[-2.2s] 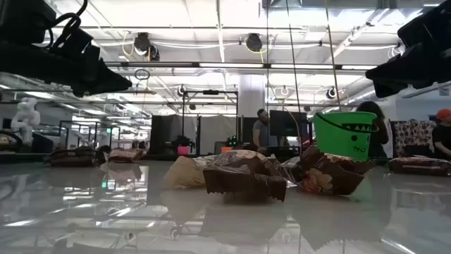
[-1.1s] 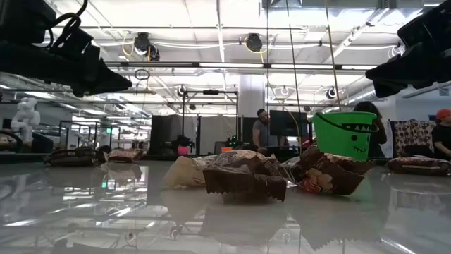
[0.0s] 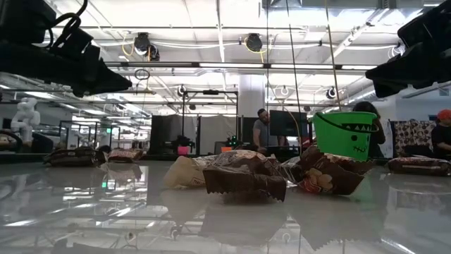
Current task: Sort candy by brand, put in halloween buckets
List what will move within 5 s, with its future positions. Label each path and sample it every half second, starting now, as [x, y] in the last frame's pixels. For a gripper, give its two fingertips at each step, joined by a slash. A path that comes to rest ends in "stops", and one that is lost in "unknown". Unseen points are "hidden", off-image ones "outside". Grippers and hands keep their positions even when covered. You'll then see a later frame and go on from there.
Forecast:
robot's left gripper: [128, 87]/[132, 85] [128, 87]/[132, 85] [128, 87]/[132, 85] [128, 87]/[132, 85] [129, 76]/[133, 73] [137, 64]/[136, 59] [159, 66]/[157, 63] [161, 83]/[158, 81] [161, 91]/[158, 89] stops
robot's right gripper: [366, 76]/[366, 76] [366, 76]/[366, 76] [366, 76]/[366, 76] [362, 49]/[362, 49] [351, 58]/[350, 58] [326, 76]/[324, 83] [266, 97]/[263, 99] [260, 154]/[258, 149] [265, 169]/[263, 162] [261, 152]/[261, 152] [271, 90]/[271, 90]

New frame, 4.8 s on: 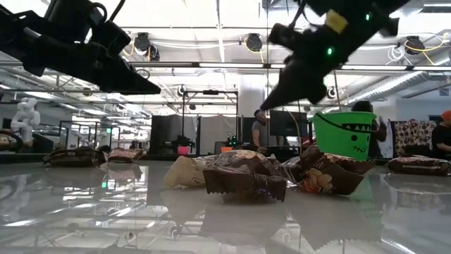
brown wrapped chocolate bar: hidden hidden hidden hidden [259, 131] [276, 125] [304, 116] [333, 107] [347, 106] hidden hidden
robot's right gripper: [262, 108]/[262, 108] [267, 122]/[266, 121] [262, 173]/[260, 160] [264, 170]/[263, 160] [256, 139]/[256, 139] [290, 78]/[290, 78] [324, 60]/[324, 60] [345, 83]/[345, 83] [346, 88]/[347, 88] [324, 82]/[334, 80] [255, 71]/[263, 75]

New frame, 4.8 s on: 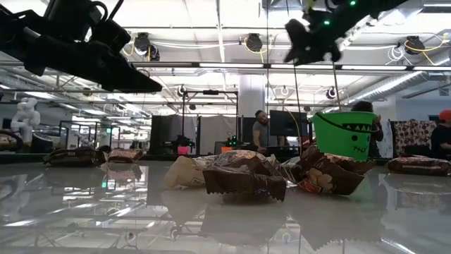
brown patterned candy packet: [126, 155] [126, 155] [126, 155] [126, 155] [126, 155] [125, 155] [121, 156] [121, 156] [121, 156] [122, 156] [152, 135]
robot's left gripper: [162, 88]/[160, 87] [155, 100]/[155, 101] [141, 87]/[144, 88] [134, 85]/[138, 86] [134, 85]/[137, 86] [135, 82]/[138, 83] [135, 82]/[138, 83] [135, 85]/[138, 86] [137, 80]/[140, 81] [137, 78]/[140, 79] [135, 84]/[138, 85]
robot's right gripper: [283, 63]/[291, 66] [219, 92]/[226, 97] [164, 116]/[173, 121] [137, 132]/[148, 136] [133, 146]/[144, 150] [130, 149]/[140, 152] [132, 153]/[133, 153] [129, 137]/[134, 139] [120, 149]/[138, 153] [128, 151]/[131, 152] [135, 130]/[135, 130]

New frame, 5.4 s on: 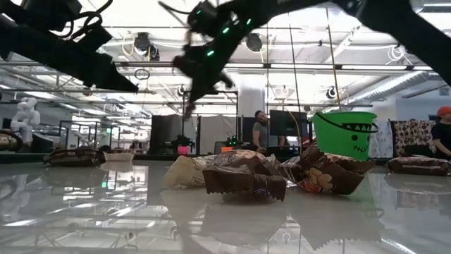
small brown candy bar: hidden hidden hidden hidden hidden hidden hidden hidden hidden [273, 123] [302, 98]
robot's right gripper: [189, 101]/[189, 101] [287, 76]/[287, 76] [341, 95]/[341, 95] [336, 100]/[339, 99] [264, 102]/[269, 103] [252, 145]/[257, 144] [249, 152]/[260, 153] [253, 164]/[262, 165] [260, 159]/[260, 159] [274, 109]/[274, 109] [301, 81]/[301, 81]

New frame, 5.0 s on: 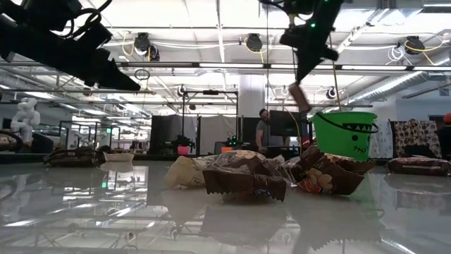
small brown candy bar: [300, 98] hidden hidden hidden hidden hidden hidden [301, 145] [315, 99] [338, 95] [341, 100]
robot's left gripper: [138, 88]/[140, 88] [138, 88]/[140, 88] [138, 88]/[140, 88] [138, 88]/[140, 87] [141, 80]/[143, 79] [147, 80]/[149, 79] [149, 83]/[151, 82] stops
robot's right gripper: [298, 81]/[298, 81] [328, 82]/[328, 82] [288, 96]/[288, 97] [295, 135]/[298, 135] [309, 168]/[307, 162] [305, 151]/[304, 145] [307, 169]/[305, 163] [305, 154]/[305, 154] [319, 88]/[319, 88] [339, 95]/[339, 95] [339, 96]/[340, 95]

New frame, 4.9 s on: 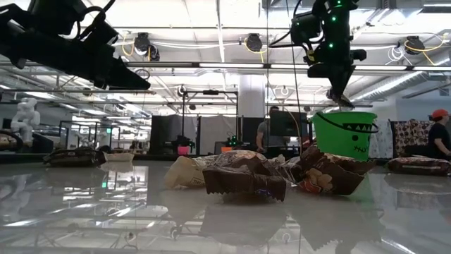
brown wrapped candy bar: [419, 166] [419, 166] [419, 166] [419, 166] [419, 166] [419, 166] [419, 166] [420, 165] [424, 162] [401, 141] [360, 109]
robot's right gripper: [339, 96]/[340, 95] [336, 96]/[340, 93] [324, 93]/[330, 95] [377, 90]/[380, 90] outside outside outside outside outside [412, 129]/[412, 129] [328, 78]/[329, 78]

